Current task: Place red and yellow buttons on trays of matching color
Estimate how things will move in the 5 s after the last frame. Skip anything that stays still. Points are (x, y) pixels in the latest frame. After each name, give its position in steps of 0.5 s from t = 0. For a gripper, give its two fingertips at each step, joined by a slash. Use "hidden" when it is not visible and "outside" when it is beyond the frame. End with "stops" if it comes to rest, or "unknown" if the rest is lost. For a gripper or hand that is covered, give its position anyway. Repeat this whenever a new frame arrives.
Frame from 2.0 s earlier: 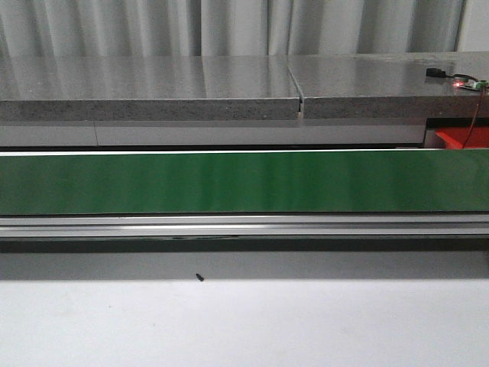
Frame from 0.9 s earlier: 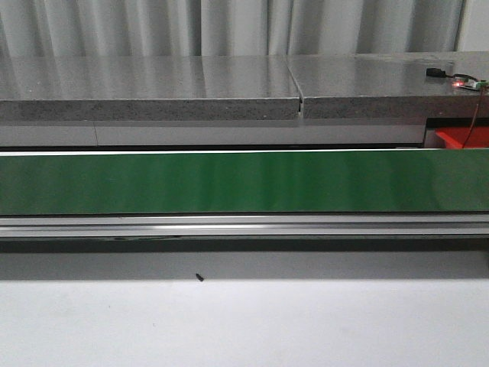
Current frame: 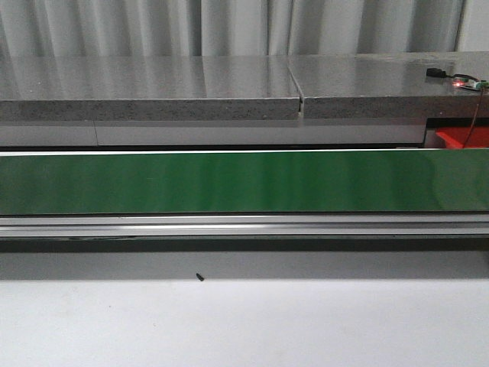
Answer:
red push button: hidden hidden hidden hidden hidden hidden (2, 174) (9, 161) (30, 159) (52, 157) (77, 157)

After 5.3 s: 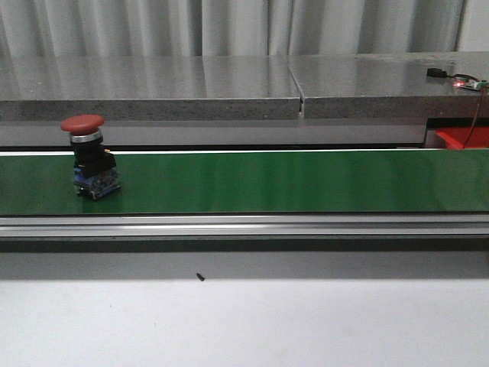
red push button: (92, 157) (115, 157) (139, 156) (163, 156) (190, 155) (215, 155) (241, 155) (267, 154) (291, 154) (317, 150) (349, 132)
yellow push button: hidden hidden hidden hidden hidden (5, 169) (19, 162) (32, 156) (54, 154) (77, 154) (101, 154)
robot's right gripper: outside outside outside outside outside outside outside (403, 35)/(462, 29) (309, 104)/(354, 91) (283, 144)/(318, 130) (315, 128)/(339, 119)

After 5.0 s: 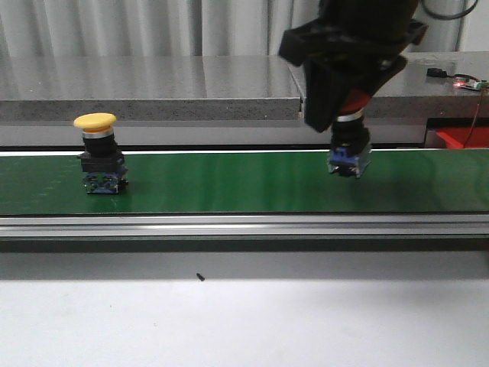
yellow push button: (101, 154) (125, 153) (148, 153) (169, 153) (191, 153) (213, 153) (236, 152) (260, 152) (284, 152) (308, 152) (330, 151)
robot's right gripper: (315, 128)/(339, 119) outside outside outside outside (486, 134)/outside outside outside (428, 79)/(478, 84) (358, 130)/(393, 126) (327, 135)/(357, 132)

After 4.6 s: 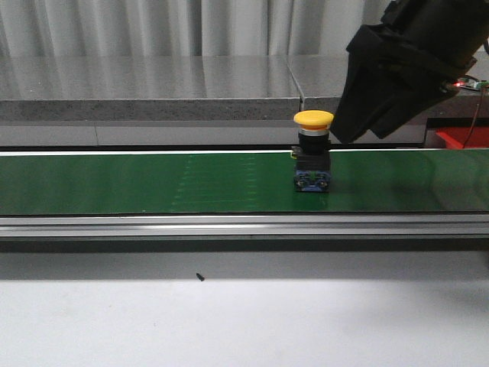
yellow push button: (313, 151) (334, 151) (343, 145) hidden hidden hidden hidden hidden hidden hidden hidden
robot's right gripper: (348, 133)/(380, 130) (325, 135)/(355, 132) (328, 128)/(351, 127) (460, 77)/(487, 79) outside outside outside outside outside outside outside

